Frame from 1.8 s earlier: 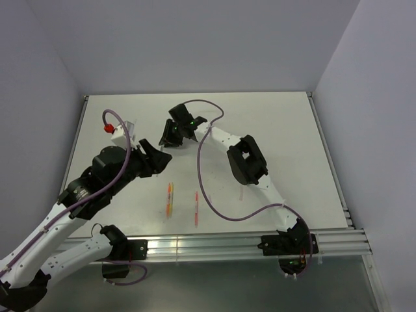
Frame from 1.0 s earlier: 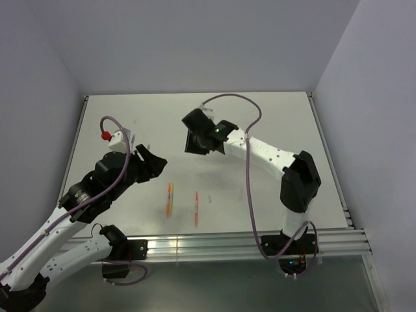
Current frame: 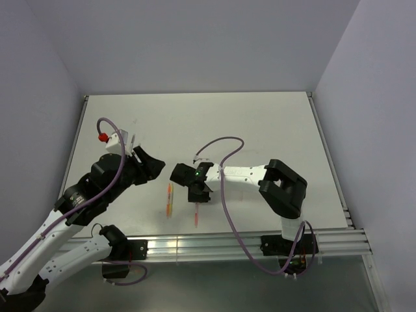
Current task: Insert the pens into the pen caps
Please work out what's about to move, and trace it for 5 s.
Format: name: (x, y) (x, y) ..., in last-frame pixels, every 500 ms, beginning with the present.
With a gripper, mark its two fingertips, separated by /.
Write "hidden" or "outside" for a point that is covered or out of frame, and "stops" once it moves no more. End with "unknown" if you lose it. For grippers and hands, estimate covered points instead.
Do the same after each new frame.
pink pen: (196, 209) (200, 209) (196, 163) (192, 146) (190, 150) (187, 151) (186, 155) (174, 158) (162, 164) stops
robot's left gripper: (152, 166)/(163, 162) (153, 166)/(164, 163) (168, 163)/(176, 162) (183, 156)/(191, 155) (191, 152)/(197, 152) (194, 151)/(196, 151) (195, 154)/(196, 154) (181, 158)/(182, 158) (169, 164)/(171, 163) stops
robot's right gripper: (196, 200)/(201, 200) (200, 203)/(200, 203) (192, 160)/(192, 160) (194, 137)/(194, 137) (191, 142)/(191, 142) (188, 142)/(188, 142) (188, 146)/(190, 147) (209, 141)/(215, 144) (213, 188)/(217, 188) (208, 200)/(213, 200) (204, 198)/(209, 198)

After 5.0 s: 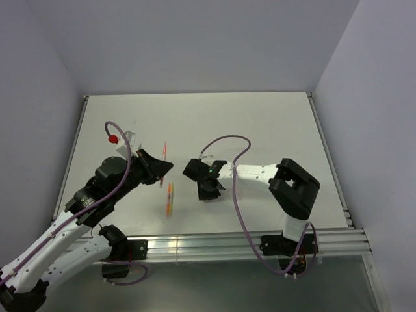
pink pen: (163, 164) (164, 164) (164, 164) (165, 165) (165, 165) (166, 165) (167, 164) (176, 160) (187, 159) (189, 159) (190, 158)
clear pen cap: (210, 198) (210, 198) (210, 198) (210, 198) (210, 198) (211, 199) (211, 200) (202, 149) (199, 127) (202, 128) (203, 129)
robot's left gripper: (170, 164)/(171, 164) (171, 165)/(173, 164) (171, 165)/(173, 164) (171, 165)/(173, 164) (172, 165)/(174, 164) (172, 165)/(174, 164) (173, 165)/(175, 164) (182, 159)/(183, 159) (194, 160)/(196, 160) stops
robot's right gripper: (204, 198)/(209, 198) (205, 193)/(210, 193) (210, 195)/(214, 194) (209, 196)/(213, 195) (210, 196)/(213, 196) (209, 197)/(212, 197) (209, 198)/(211, 198) (202, 134)/(203, 134) (200, 124)/(201, 124) (203, 123)/(204, 124) (204, 124)/(205, 125)

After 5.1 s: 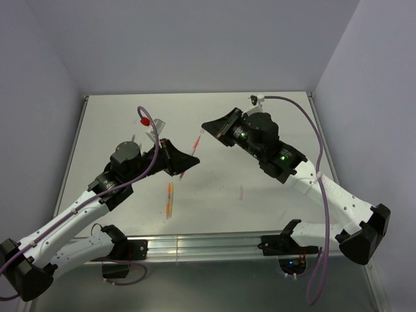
robot's left gripper: (197, 159)/(199, 160) (197, 159)/(199, 159) (197, 158)/(199, 159) (197, 157)/(198, 157) (197, 155)/(198, 155) (197, 153)/(198, 154) stops
robot's right gripper: (204, 124)/(205, 125) (202, 126)/(203, 127) (201, 127)/(202, 128) (199, 130)/(200, 130) (196, 130)/(197, 131) (197, 129)/(198, 130) (197, 129)/(198, 129) (198, 127)/(199, 128) (198, 128)/(199, 128) (199, 129)/(200, 130) (199, 131)/(199, 131)

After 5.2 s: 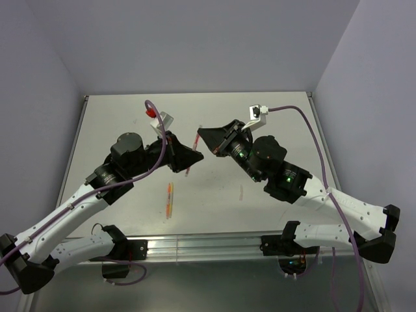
pink pen: (193, 153) (181, 128) (182, 137) (187, 152) (189, 153) (192, 149) (190, 145) (178, 151) (174, 158) (163, 161) (150, 162)
clear pen cap: (200, 130) (178, 105) (180, 114) (189, 128) (191, 130) (196, 126) (194, 126) (181, 138) (177, 144) hidden hidden
robot's left gripper: (200, 152)/(202, 153) (190, 125)/(192, 126) (189, 140)/(191, 141) (196, 153)/(197, 154) (198, 157)/(199, 157) (196, 155)/(203, 158) (170, 145)/(181, 145) (160, 137)/(171, 136) (159, 142)/(171, 140) (159, 142)/(171, 141) (168, 137)/(180, 136)
robot's right gripper: (198, 132)/(199, 132) (186, 167)/(186, 167) (198, 147)/(202, 148) (191, 135)/(198, 136) (189, 130)/(193, 130) (191, 130)/(191, 130) (198, 115)/(198, 115) (177, 139)/(177, 139) (174, 144)/(175, 145) (168, 144)/(178, 148) (187, 101)/(205, 109)

